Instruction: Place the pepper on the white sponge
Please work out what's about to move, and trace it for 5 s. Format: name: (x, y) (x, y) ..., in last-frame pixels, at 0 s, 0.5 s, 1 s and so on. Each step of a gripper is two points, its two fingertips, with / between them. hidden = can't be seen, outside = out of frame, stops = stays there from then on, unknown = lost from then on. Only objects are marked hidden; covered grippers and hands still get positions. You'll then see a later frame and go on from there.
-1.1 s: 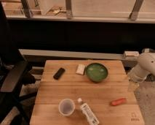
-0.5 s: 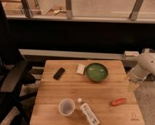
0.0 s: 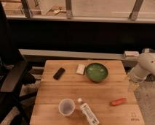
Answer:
red pepper: (118, 102) (118, 102) (118, 102) (118, 102) (118, 102) (118, 102) (118, 102) (119, 99) (118, 87) (114, 74) (110, 73)
robot's right gripper: (129, 92)/(125, 79) (129, 92)/(125, 79) (128, 92)/(124, 79) (126, 101)/(121, 86) (125, 105)/(120, 91) (124, 105)/(118, 92) (120, 108)/(115, 95) (119, 102)/(117, 98) (119, 89)/(119, 88) (114, 77)/(114, 76) (114, 77)/(114, 76)

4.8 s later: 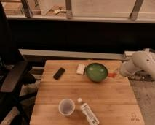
red pepper: (115, 75) (104, 70) (93, 65) (84, 62) (81, 62) (80, 63) (79, 64) (79, 66) (80, 66) stops
robot's right gripper: (114, 77)/(114, 76) (108, 71)/(108, 70) (94, 65)/(94, 64) (82, 64)/(81, 63) (82, 64)/(81, 63) (78, 65)/(78, 64) (79, 66)/(78, 65) (79, 70)/(78, 65) (81, 74)/(78, 62) (82, 73)/(80, 60) (87, 68)/(84, 55)

